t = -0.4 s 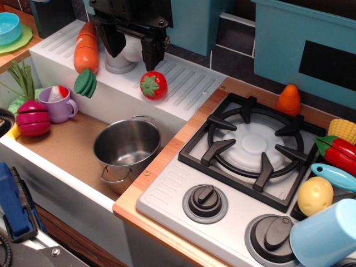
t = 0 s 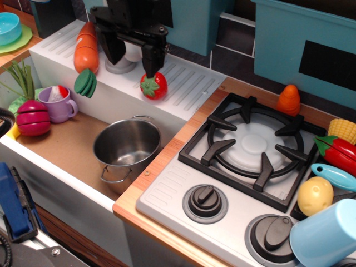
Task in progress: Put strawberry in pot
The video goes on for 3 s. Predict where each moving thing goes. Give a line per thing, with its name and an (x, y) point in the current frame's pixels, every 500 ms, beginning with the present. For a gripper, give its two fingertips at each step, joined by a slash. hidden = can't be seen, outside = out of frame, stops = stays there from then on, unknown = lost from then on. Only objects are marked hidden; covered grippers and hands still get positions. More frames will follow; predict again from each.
red toy strawberry: (154, 85) (154, 85) (154, 85) (153, 85) (152, 85) (144, 93) (135, 102)
black robot gripper: (115, 64)/(150, 78) (122, 69)/(156, 81) (129, 73)/(163, 85) (133, 80)/(165, 91) (135, 88)/(164, 99) (126, 97)/(157, 107) (117, 107)/(150, 116)

